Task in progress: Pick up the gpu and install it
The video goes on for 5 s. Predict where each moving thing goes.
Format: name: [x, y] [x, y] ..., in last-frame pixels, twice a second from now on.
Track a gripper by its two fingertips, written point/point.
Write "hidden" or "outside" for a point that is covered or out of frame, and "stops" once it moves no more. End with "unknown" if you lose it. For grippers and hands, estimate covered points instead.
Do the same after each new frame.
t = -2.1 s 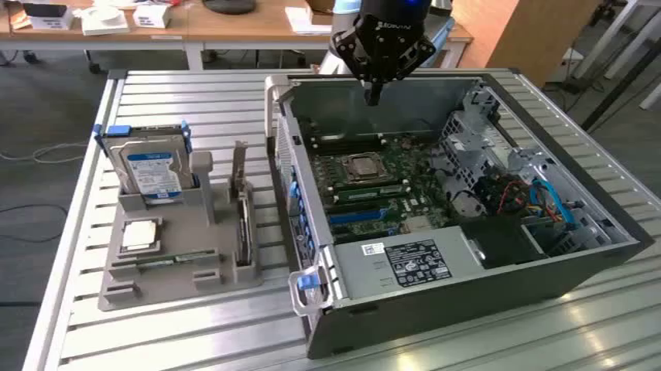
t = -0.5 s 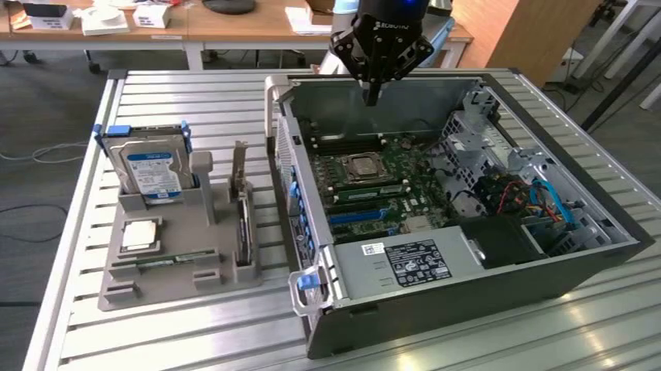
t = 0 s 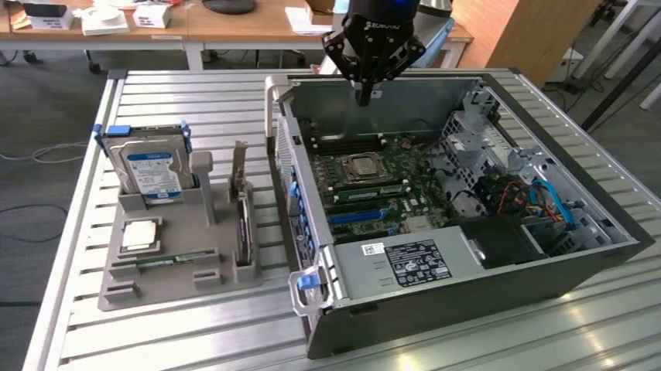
gripper: [361, 103]/[360, 103] [347, 103]/[347, 103] [331, 105]/[331, 105] [315, 106]/[314, 106] [297, 107]/[297, 107] [280, 108]/[279, 108] [262, 110]/[261, 110] [252, 110]/[251, 110] [251, 110]/[251, 110] [250, 114]/[249, 114] [250, 120]/[249, 120]

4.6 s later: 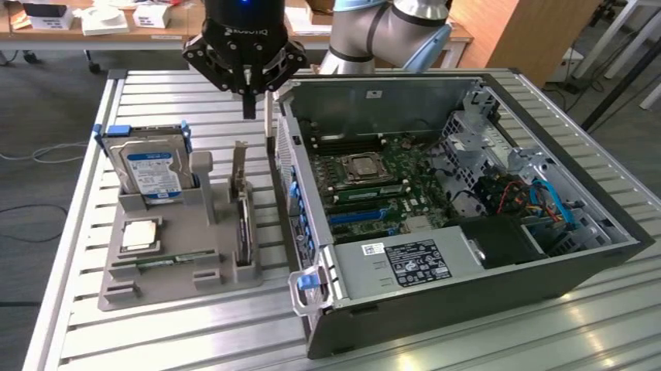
gripper: [250, 115]/[249, 115] [250, 121]/[249, 121] [250, 122]/[249, 122] [240, 123]/[240, 123] [235, 123]/[235, 123] [235, 123]/[235, 123] [236, 123]/[235, 123] [245, 123]/[225, 123] [249, 123]/[221, 123] [249, 128]/[222, 128] [249, 131]/[222, 131]

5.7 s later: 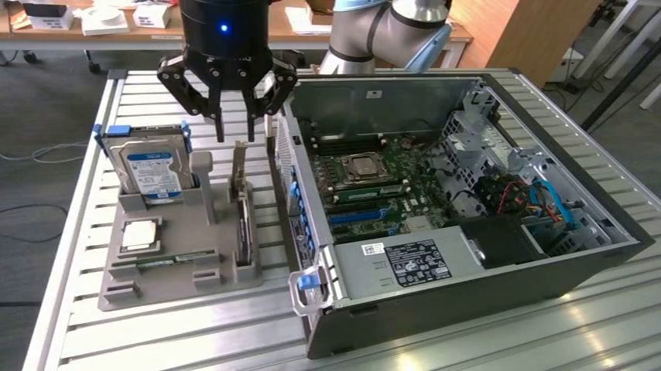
gripper: [250, 137]/[223, 137] [250, 142]/[223, 142] [251, 144]/[223, 145] [251, 150]/[224, 150] [251, 155]/[225, 155] [252, 160]/[225, 161] [252, 165]/[226, 166] [252, 170]/[227, 171] [253, 174]/[227, 175] stops

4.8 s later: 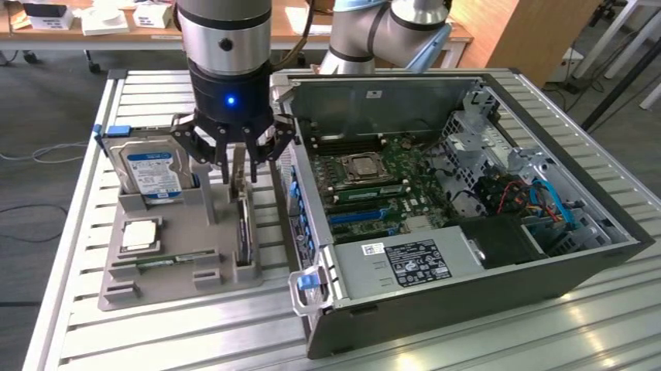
gripper: [253, 178]/[228, 179] [253, 182]/[228, 183] [254, 187]/[229, 188] [254, 191]/[229, 193] [254, 193]/[230, 194] [254, 196]/[230, 197] [255, 197]/[231, 198] [258, 198]/[233, 200] [258, 202]/[234, 203] [258, 206]/[234, 207] [258, 209]/[235, 210]

